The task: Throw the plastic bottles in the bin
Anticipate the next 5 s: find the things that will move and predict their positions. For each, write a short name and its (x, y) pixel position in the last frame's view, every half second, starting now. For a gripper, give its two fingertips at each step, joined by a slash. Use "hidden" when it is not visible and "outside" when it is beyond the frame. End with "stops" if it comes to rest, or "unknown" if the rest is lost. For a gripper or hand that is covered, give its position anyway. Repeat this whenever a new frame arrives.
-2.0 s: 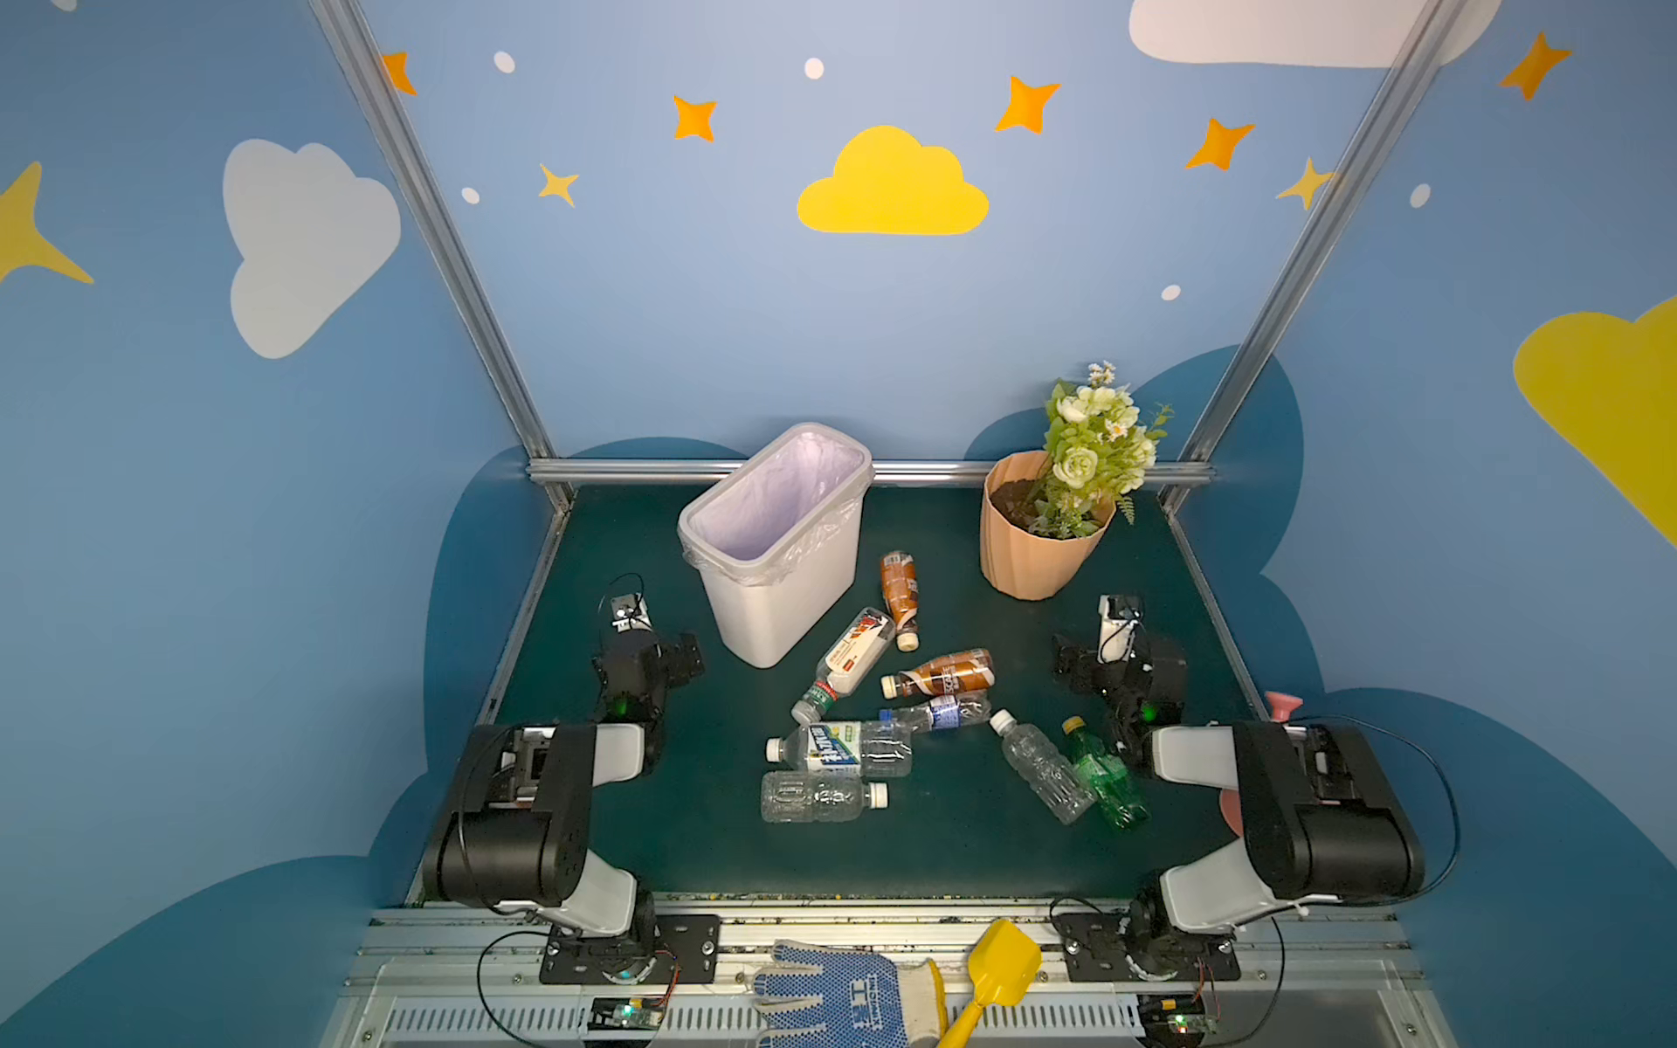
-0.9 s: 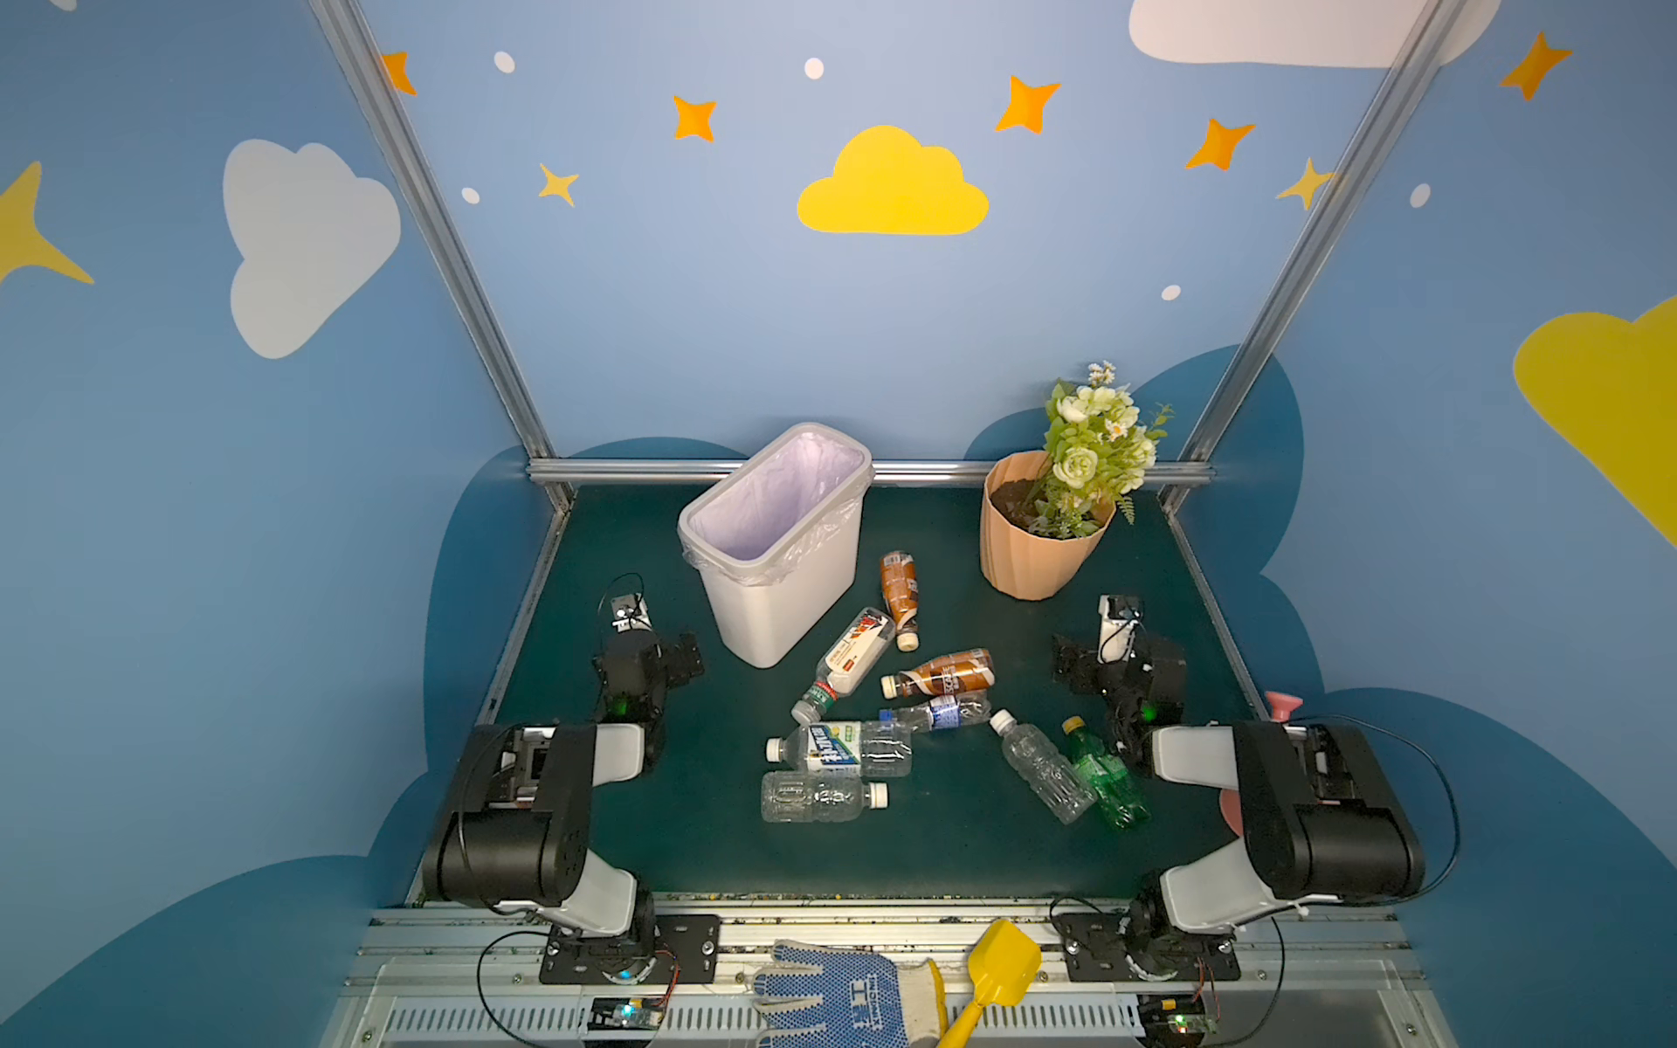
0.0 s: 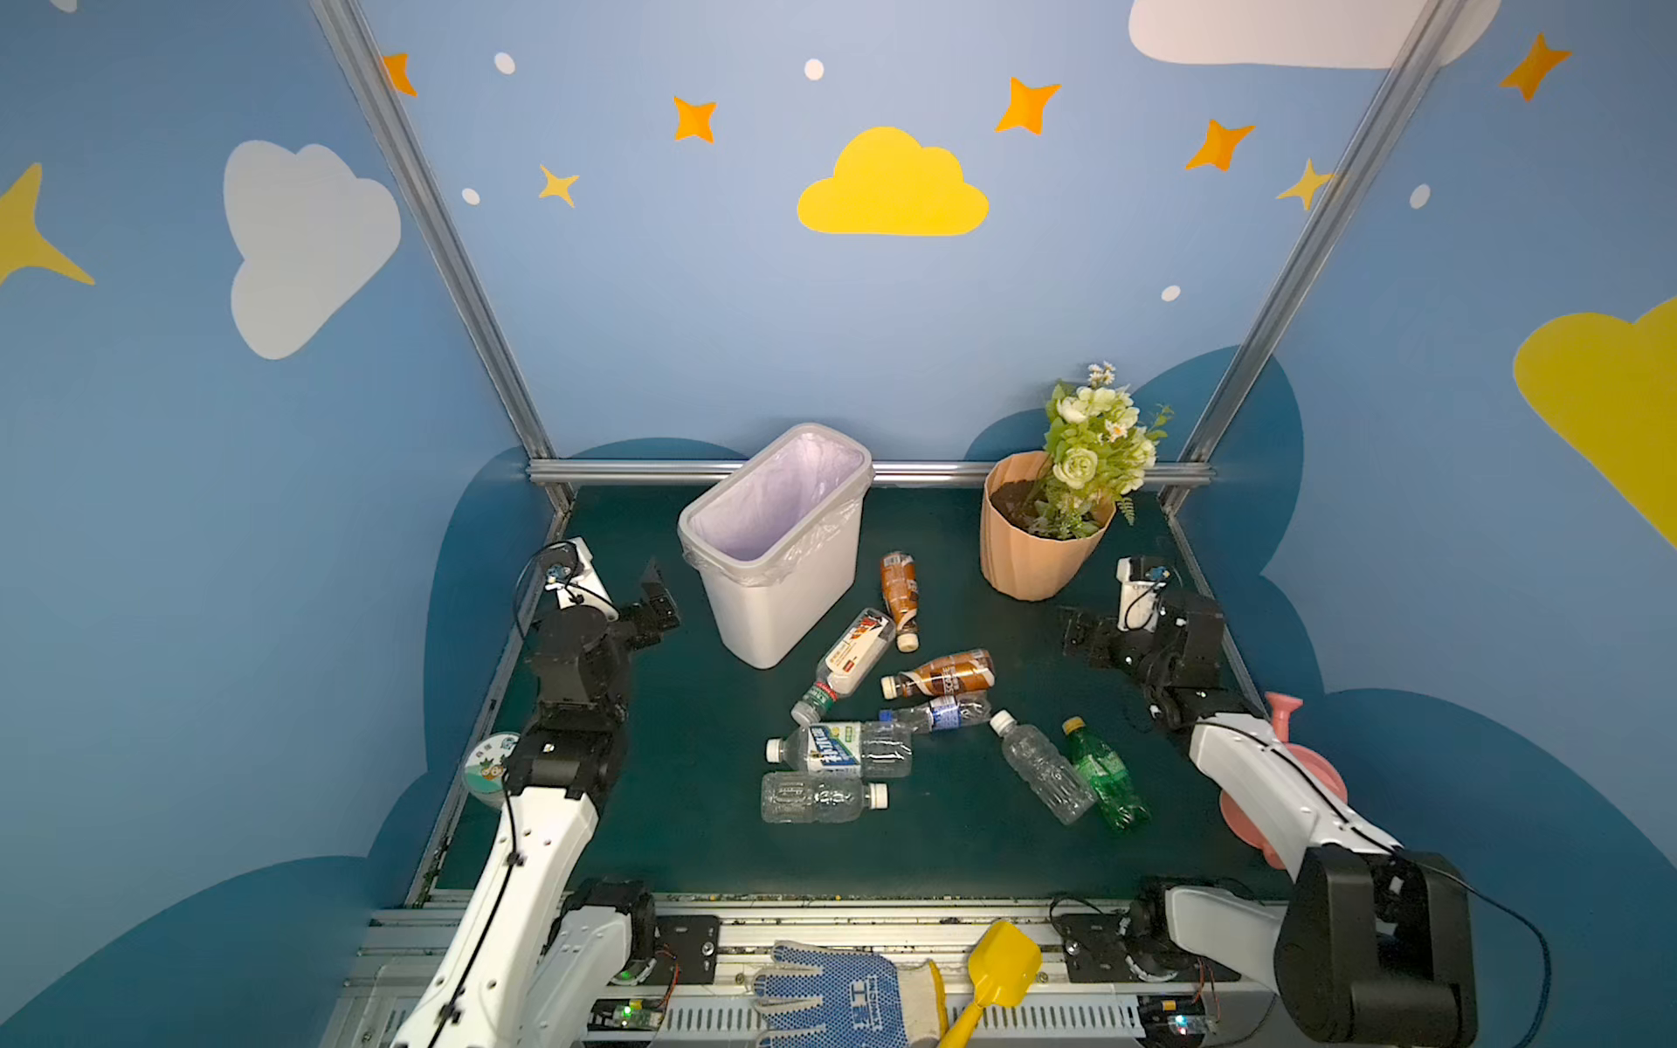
bottle with white and red label: (846, 663) (846, 663) (846, 663) (846, 663) (846, 663) (846, 663) (828, 601) (797, 498) (766, 395) hidden hidden
left gripper: (653, 561)/(671, 616) (820, 550)/(797, 600) (886, 632)/(850, 615) (881, 656)/(842, 631) (877, 663)/(838, 637) (874, 661)/(838, 639) (855, 602)/(817, 584) (826, 505)/(780, 493) (797, 407)/(744, 401) (819, 416)/(757, 415) (854, 451)/(783, 456)

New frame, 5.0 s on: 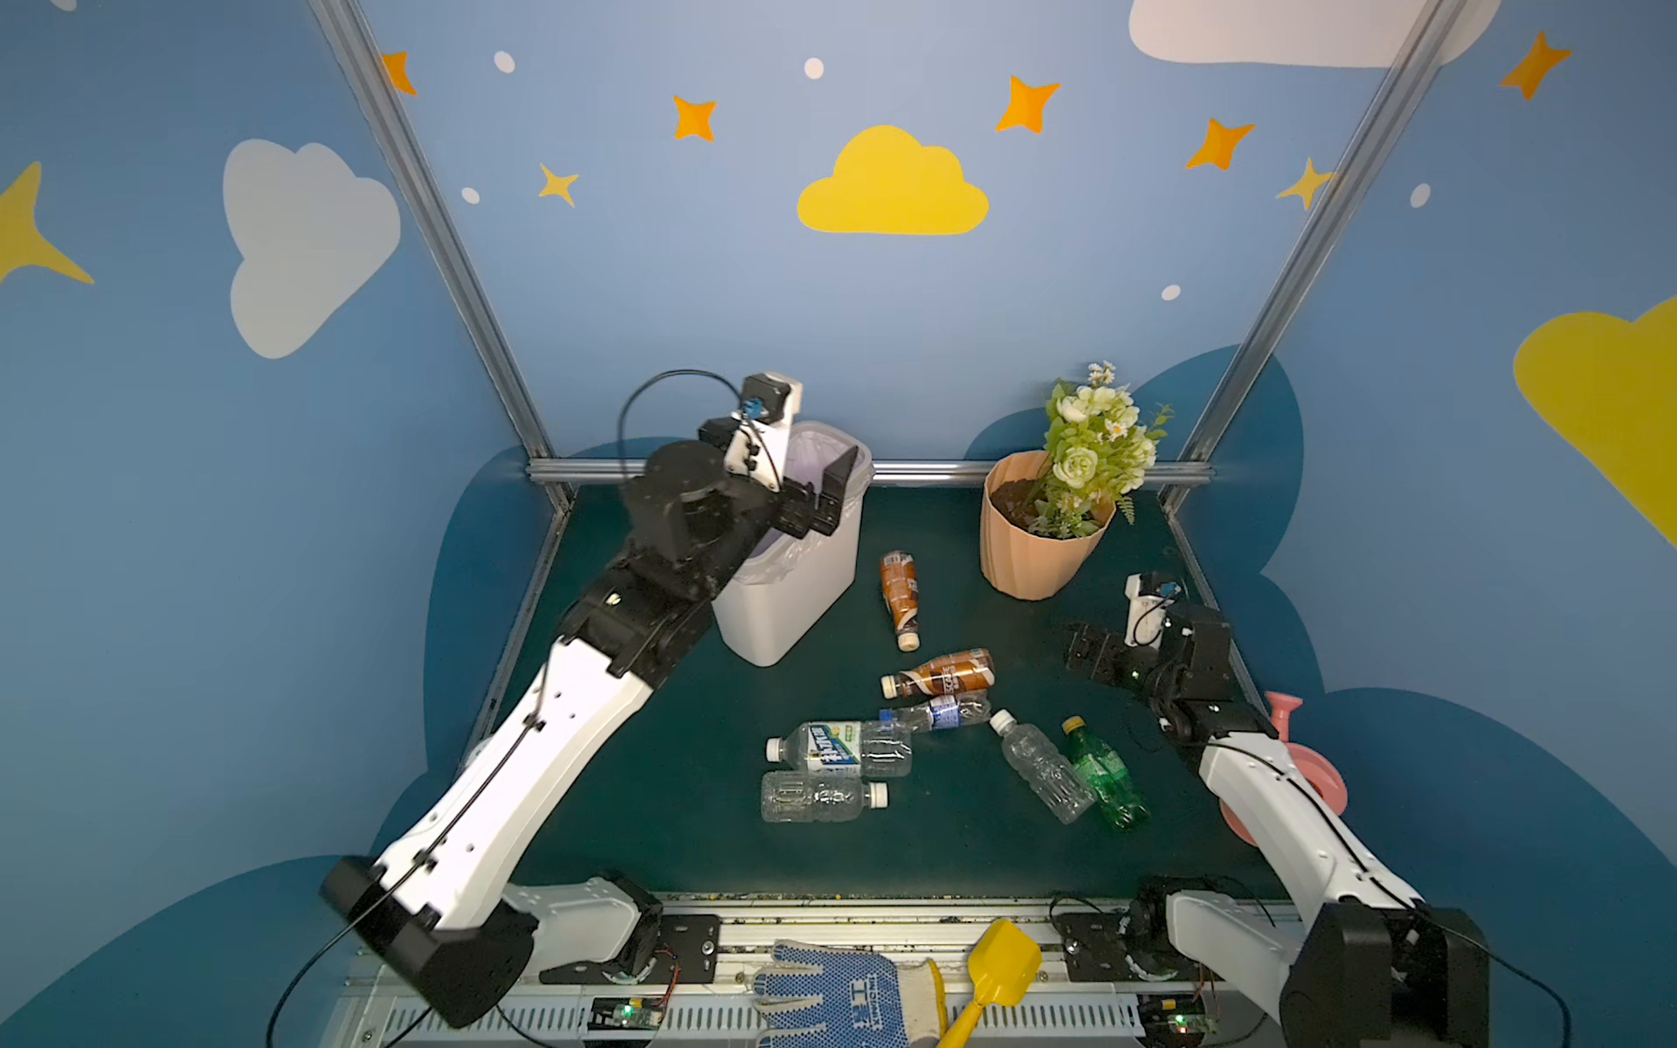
brown coffee bottle: (899, 597) (899, 597) (899, 597) (902, 597) (913, 584) (930, 549) (947, 514) (892, 462) (789, 397) hidden hidden
left gripper: (854, 451)/(783, 456) (944, 558)/(886, 550) (949, 587)/(897, 577) (931, 601)/(885, 593) (933, 598)/(894, 590) (947, 567)/(909, 558) (961, 536)/(924, 526) (911, 485)/(870, 478) (819, 421)/(770, 418) (815, 521)/(773, 521) (822, 544)/(782, 554)

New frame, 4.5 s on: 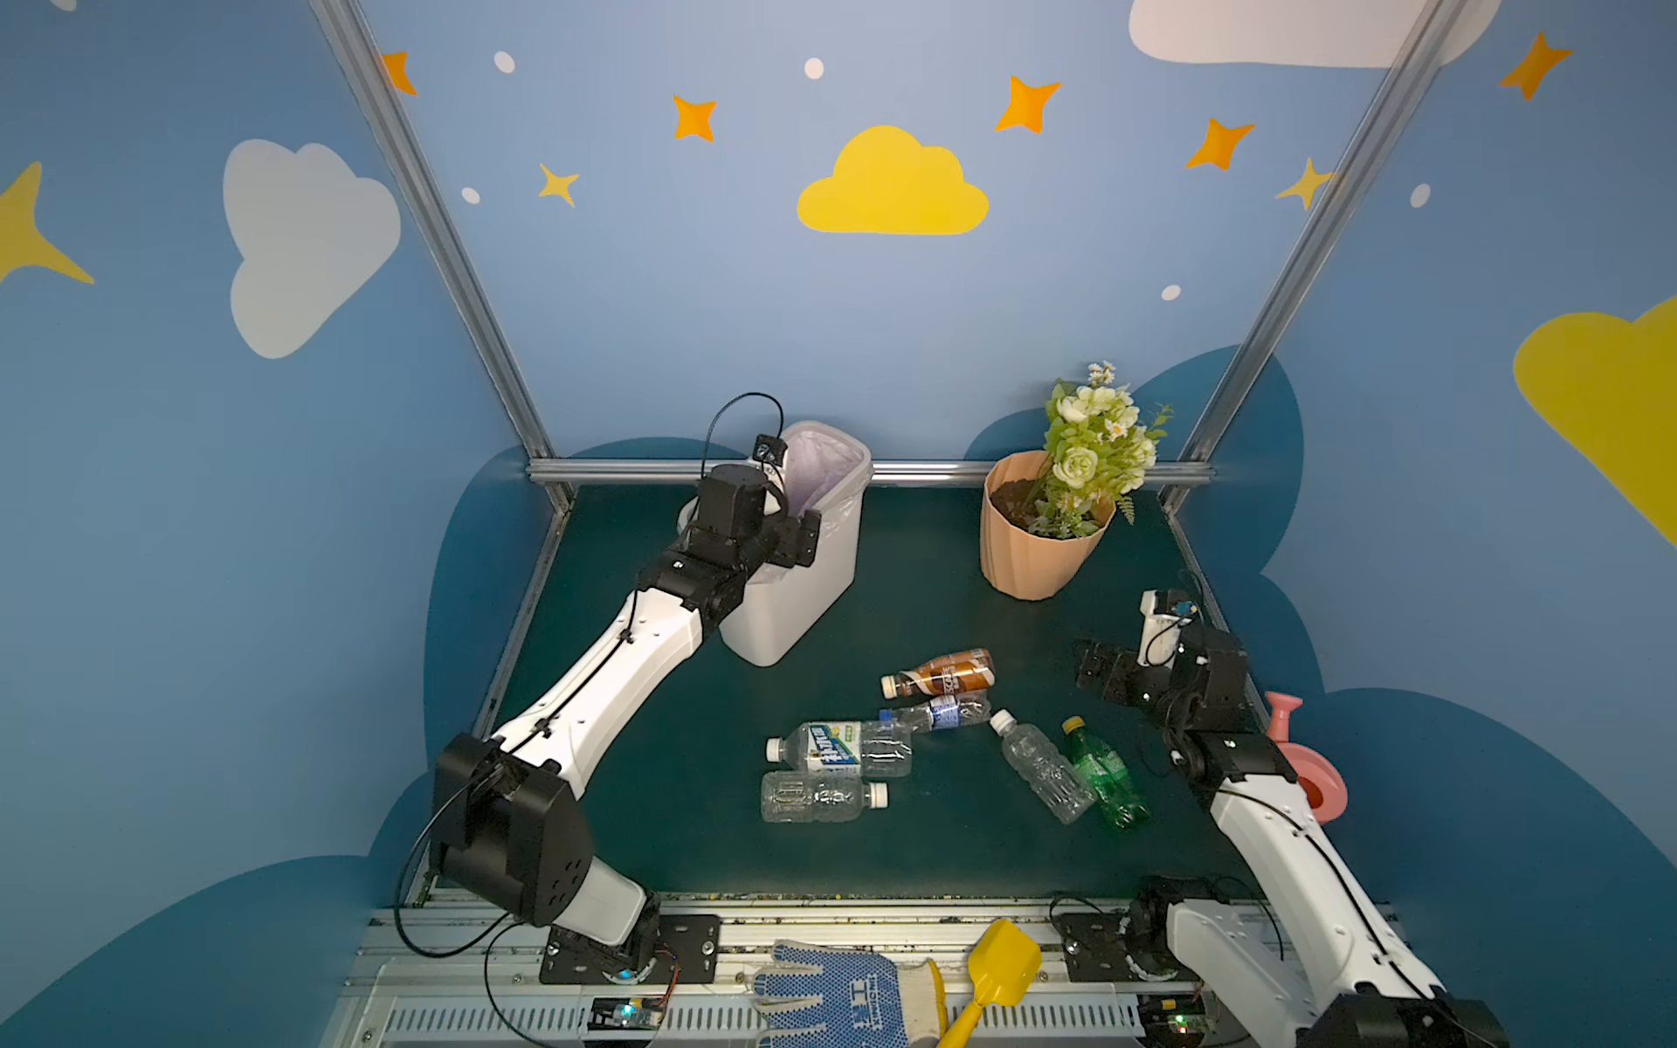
large clear bottle with green and blue label: (844, 749) (844, 749) (844, 749) (844, 749) (844, 749) (844, 749) (844, 744) (844, 741) (842, 737) (831, 669) (806, 508)
left gripper: (815, 521)/(773, 521) (822, 544)/(782, 554) (829, 567)/(792, 586) (852, 693)/(832, 665) (848, 744)/(839, 703) (844, 757)/(838, 715) (846, 765)/(838, 718) (854, 765)/(841, 718) (853, 758)/(838, 715) (846, 692)/(820, 654) (831, 534)/(781, 509)

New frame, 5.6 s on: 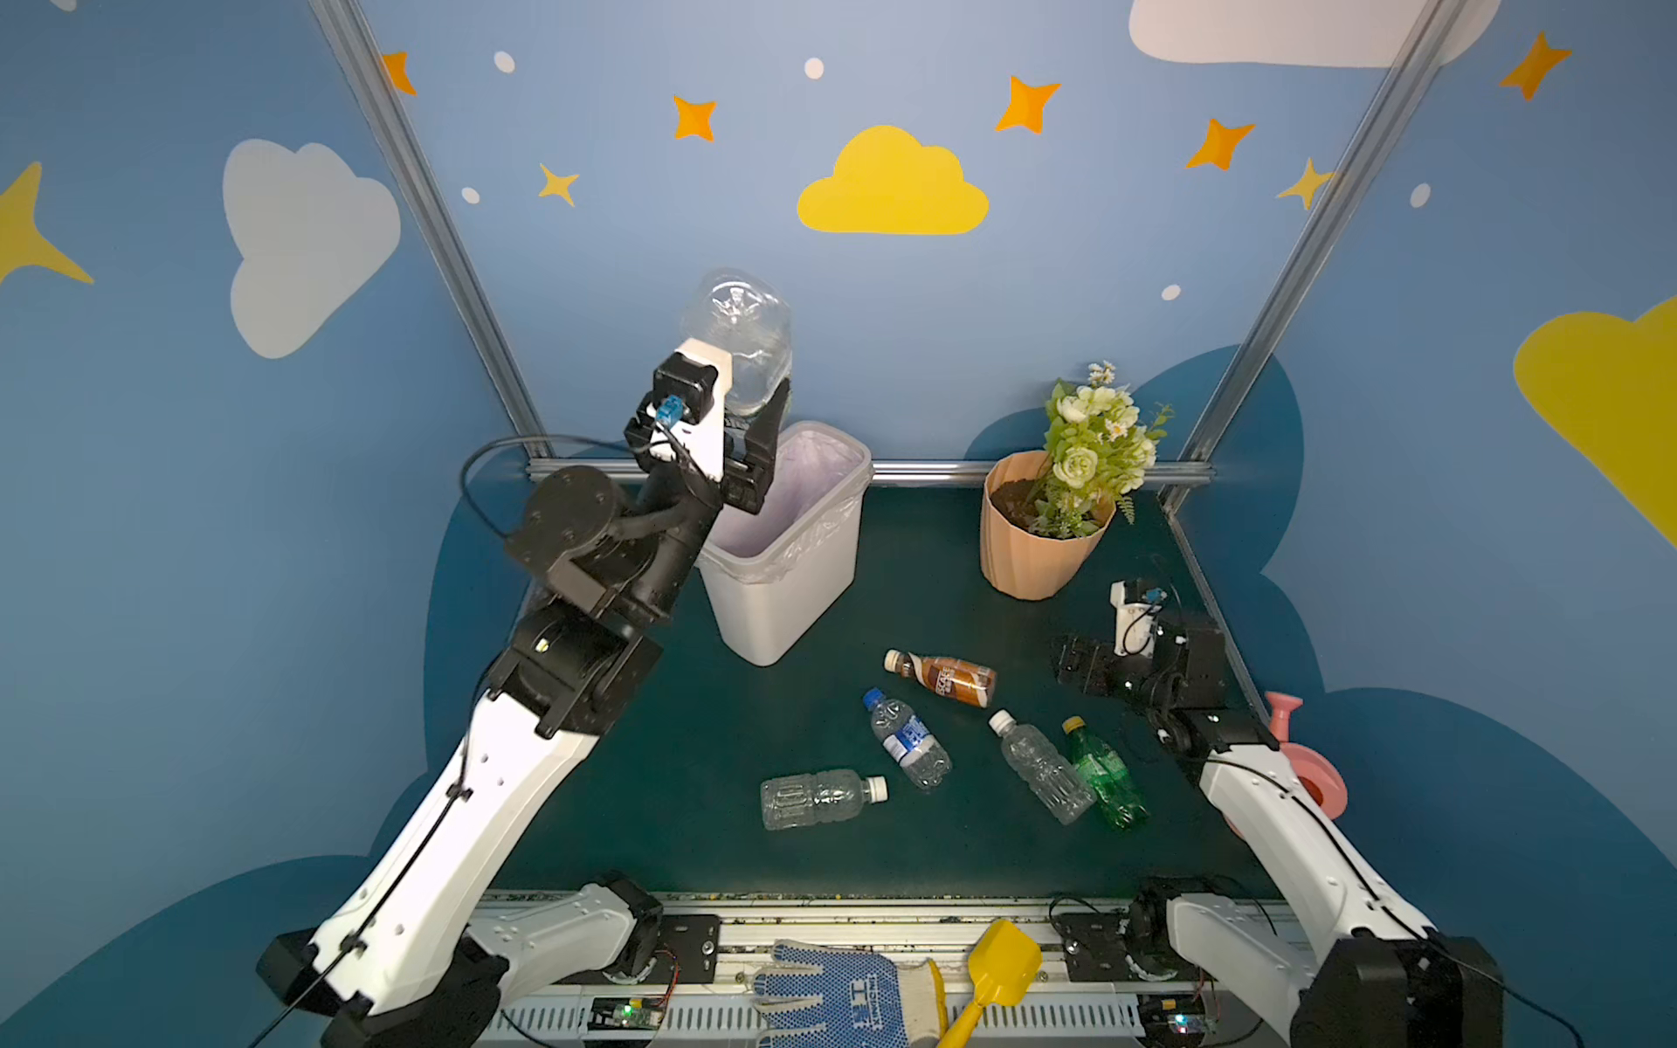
clear square bottle with white cap: (820, 796) (820, 796) (820, 796) (820, 796) (820, 796) (820, 796) (825, 780) (832, 752) (771, 552) hidden hidden
left gripper: (786, 380)/(713, 383) (798, 406)/(713, 414) (812, 447)/(723, 457) (842, 618)/(801, 602) (837, 766)/(820, 719) (832, 814)/(820, 761) (834, 813)/(822, 762) (840, 780)/(825, 734) (804, 570)/(757, 548) (795, 467)/(741, 466) (781, 437)/(698, 446)

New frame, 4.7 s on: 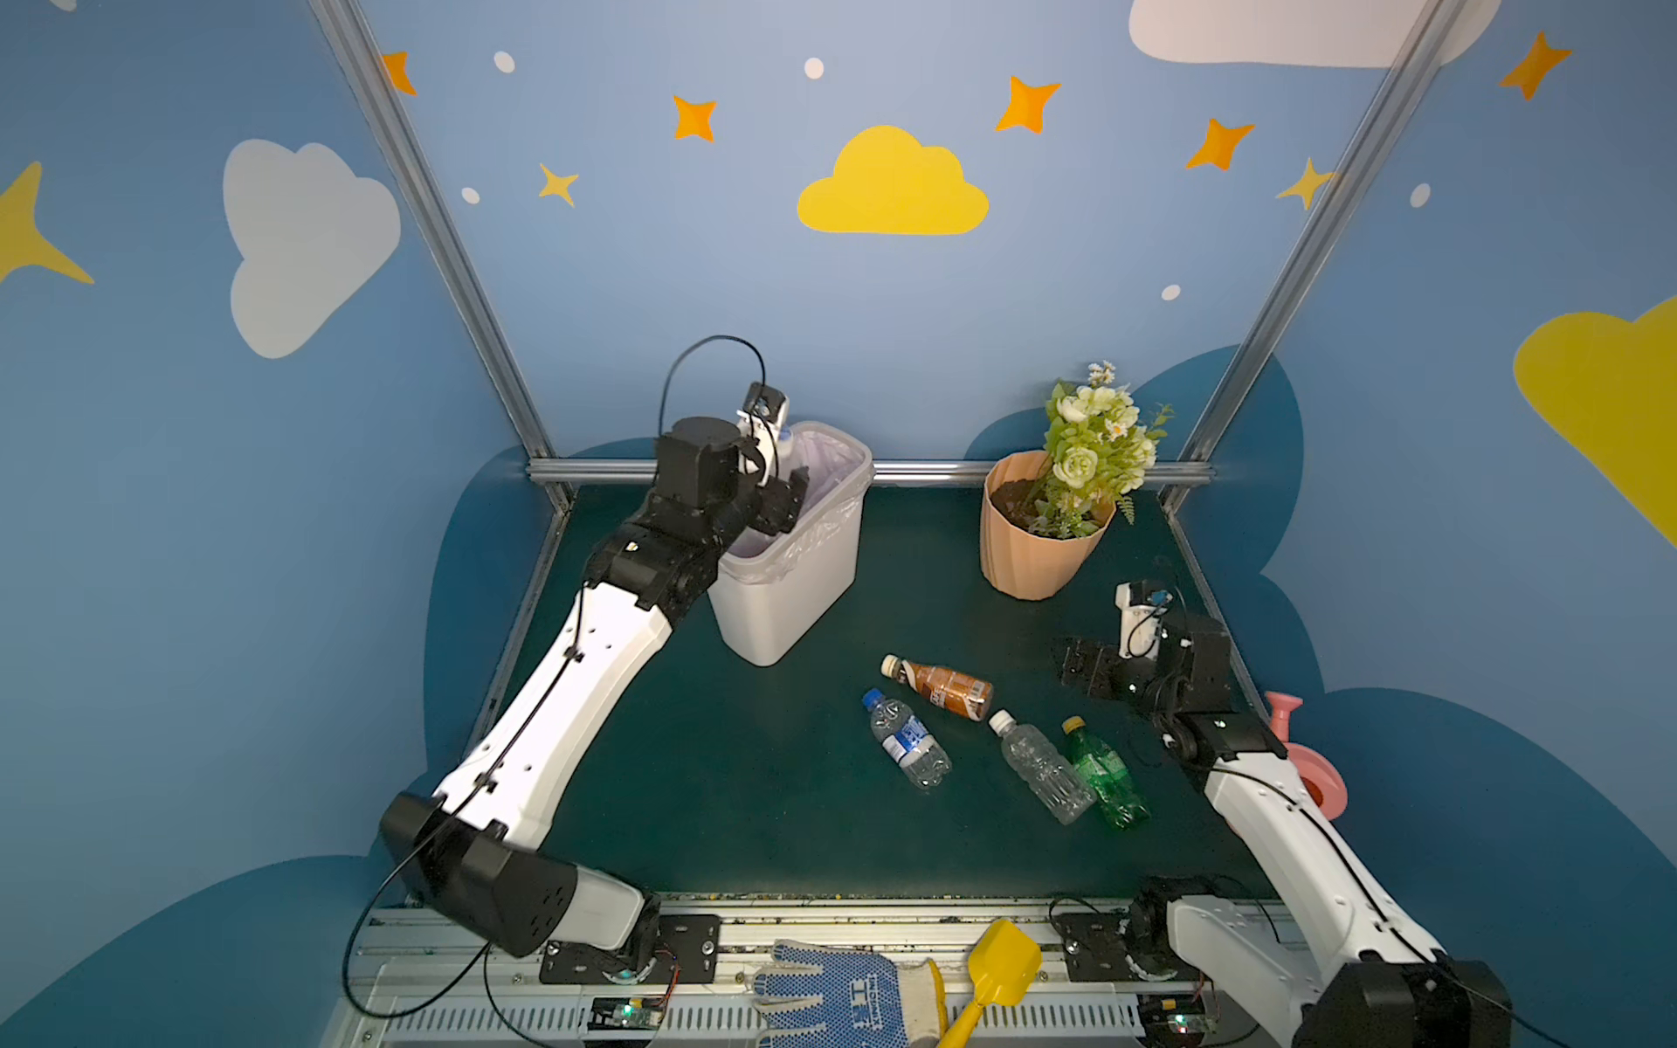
brown coffee bottle: (941, 686) (941, 686) (941, 686) (941, 686) (941, 686) (941, 685) (939, 645) (937, 512) (863, 423) (799, 447) (792, 474)
left gripper: (804, 472)/(757, 474) (765, 414)/(658, 427) (732, 486)/(666, 519) (686, 538)/(669, 588) (641, 553)/(661, 615) (633, 559)/(655, 622) (634, 562)/(655, 624) (637, 569)/(658, 628) (642, 583)/(663, 638) stops
right gripper: (1064, 642)/(1059, 676) (1077, 631)/(1072, 668) (1026, 638)/(1024, 673) (980, 649)/(973, 680) (955, 664)/(936, 692) (953, 673)/(934, 700) (953, 641)/(937, 666) (942, 524)/(923, 541) (862, 436)/(835, 436) (843, 425)/(804, 392) (887, 449)/(847, 405)

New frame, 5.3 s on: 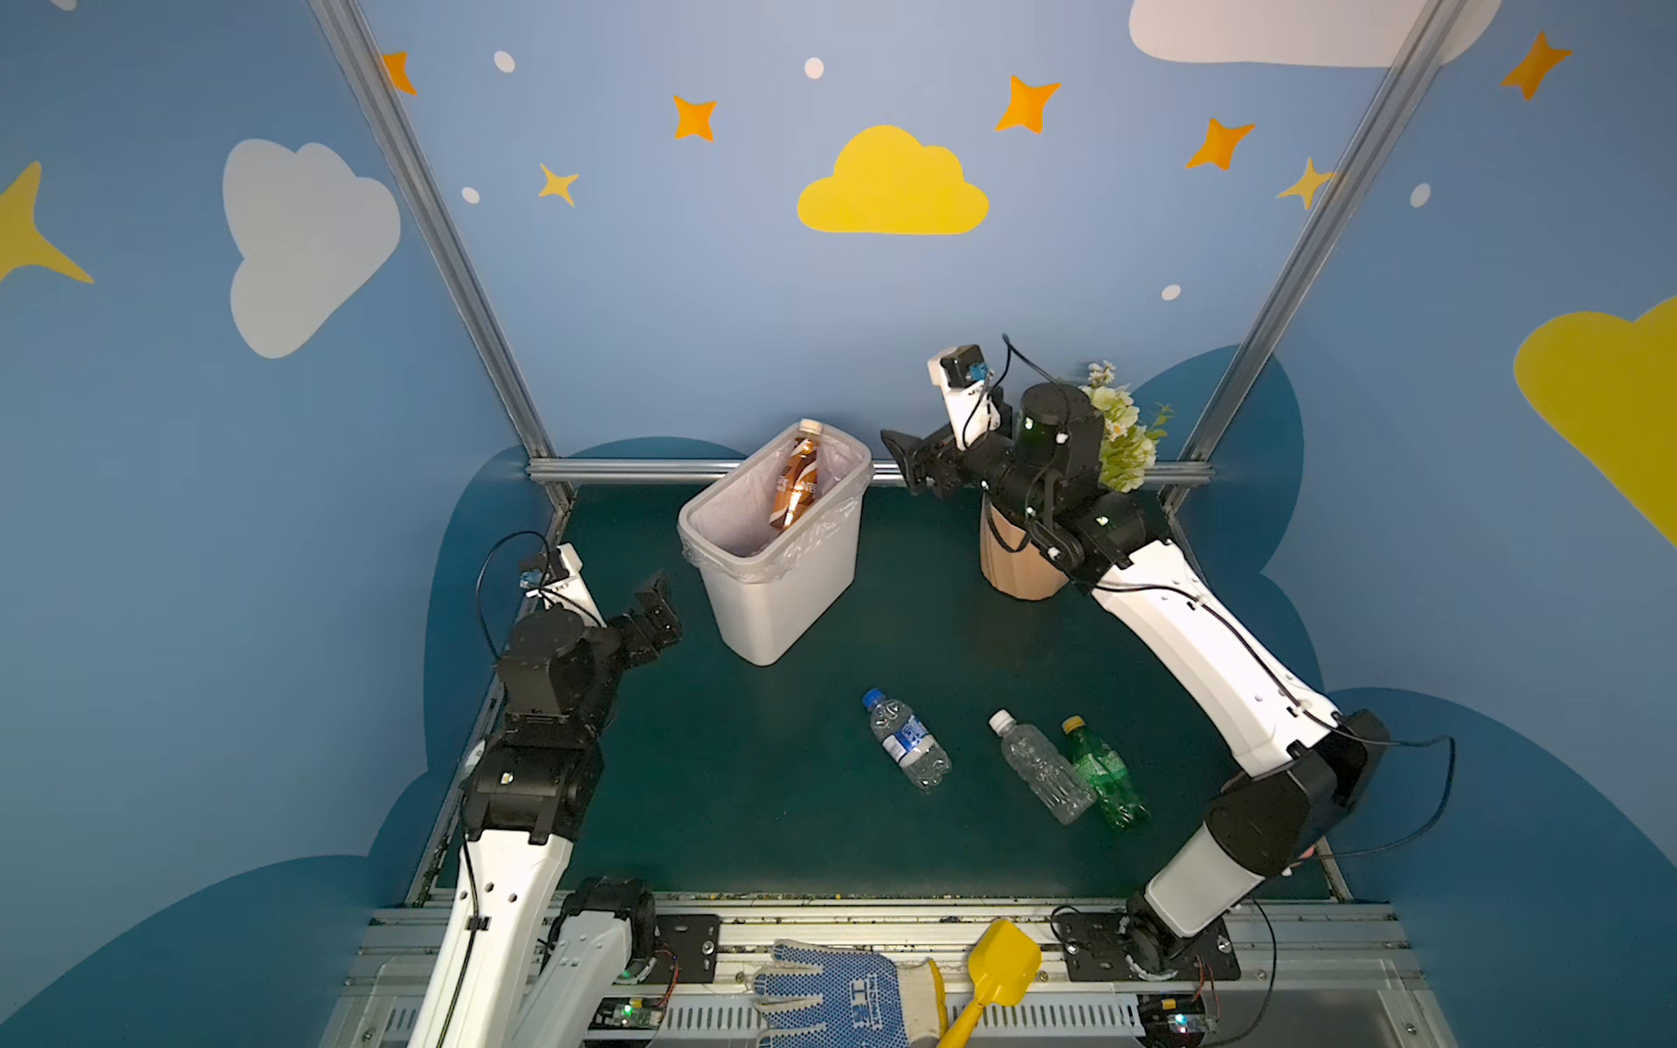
water bottle with blue cap and label: (907, 739) (907, 739) (907, 739) (907, 739) (909, 698) (920, 545) (822, 461) (754, 521) stops
left gripper: (660, 576)/(679, 631) (687, 582)/(700, 639) (674, 583)/(689, 639) (664, 583)/(682, 639) (656, 588)/(676, 646) (639, 592)/(666, 650) (641, 601)/(667, 655) (649, 601)/(671, 653) (673, 593)/(690, 651) (696, 592)/(708, 651) (702, 592)/(713, 650)
right gripper: (914, 474)/(880, 435) (967, 637)/(943, 608) (939, 690)/(905, 699) (923, 723)/(887, 750) (921, 693)/(891, 713) (925, 550)/(899, 566) (839, 463)/(804, 451) (866, 503)/(831, 476) (1001, 592)/(984, 555) (1030, 682)/(1019, 675) (1027, 705)/(1004, 736)

